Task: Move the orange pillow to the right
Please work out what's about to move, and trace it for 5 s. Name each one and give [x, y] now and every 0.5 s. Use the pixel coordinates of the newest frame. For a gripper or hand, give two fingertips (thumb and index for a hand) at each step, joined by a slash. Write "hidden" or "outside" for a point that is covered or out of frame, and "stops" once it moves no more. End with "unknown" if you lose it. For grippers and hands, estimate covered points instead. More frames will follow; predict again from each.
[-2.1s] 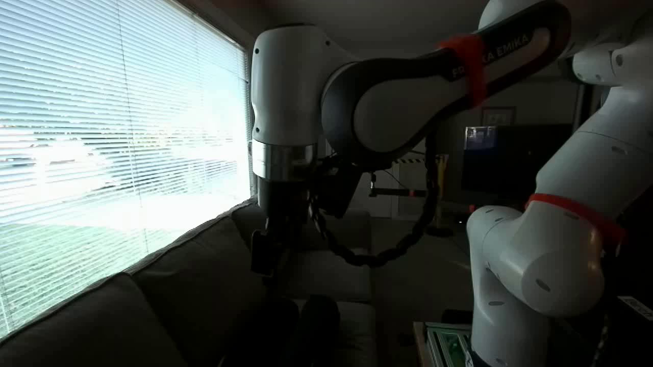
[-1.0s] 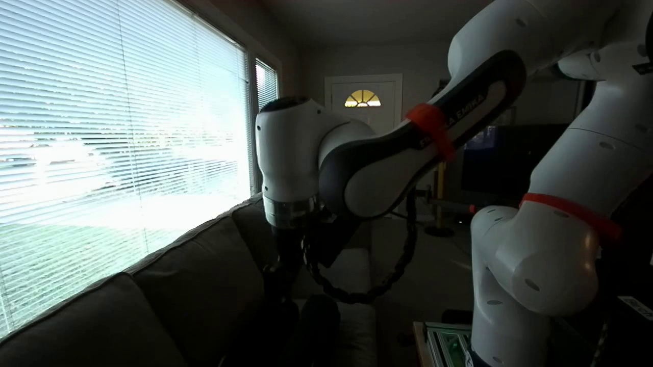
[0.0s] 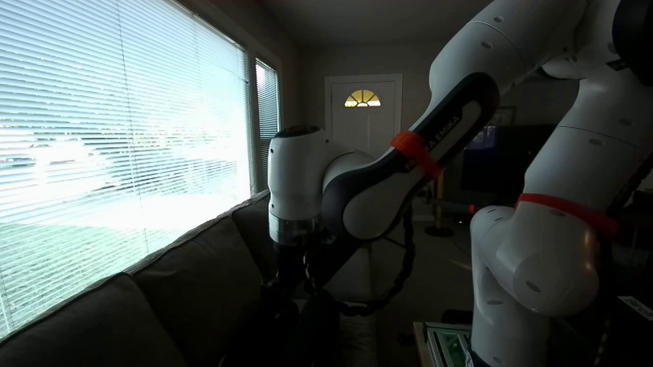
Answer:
gripper: [307, 292]/[280, 321] [307, 292]/[280, 321] [307, 292]/[280, 321] [303, 293]/[273, 320] [310, 319]/[281, 343] [298, 335]/[275, 363] [293, 343]/outside outside outside outside outside

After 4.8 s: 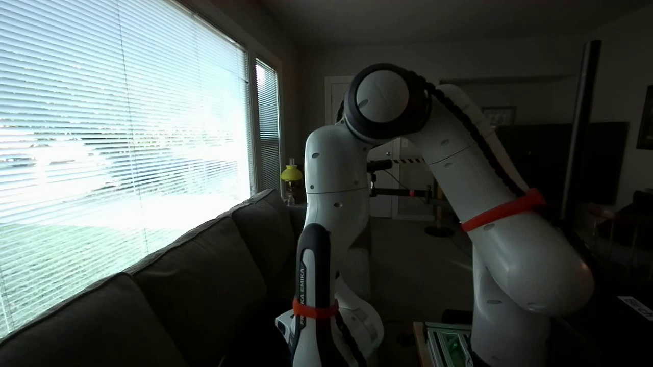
orange pillow: hidden hidden hidden [256, 363] [244, 357] [233, 350] [224, 345] [222, 340] [222, 330] [231, 304] [242, 277]
human hand: outside [649, 170]/[639, 179] [641, 153]/[627, 165] [636, 128]/[622, 141] [632, 115]/[617, 127] [627, 98]/[612, 109] [628, 88]/[614, 100] [618, 83]/[604, 94] [612, 73]/[598, 82] stops
gripper: outside outside outside [262, 350]/[259, 352] [244, 329]/[242, 331] [229, 314]/[226, 315] [206, 307]/[203, 308] [205, 301]/[202, 301] [209, 276]/[207, 276] [226, 241]/[224, 242] [247, 213]/[245, 213]

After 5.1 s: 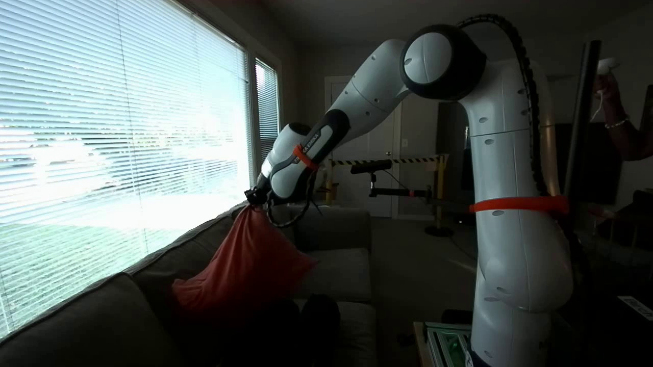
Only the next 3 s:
orange pillow: [245, 269] [263, 263] [266, 283] [281, 328] stops
human hand: [608, 73]/[597, 82] [606, 83]/[596, 91] [607, 85]/[596, 93] [608, 86]/[596, 94] [611, 91]/[599, 99] [615, 96]/[602, 105] [617, 100]/[604, 109]
gripper: [256, 208]/[253, 209] [268, 205]/[266, 206] [269, 207]/[262, 210] [274, 200]/[256, 209] [277, 207]/[256, 216] [278, 238]/[253, 248] [258, 255]/[230, 261]

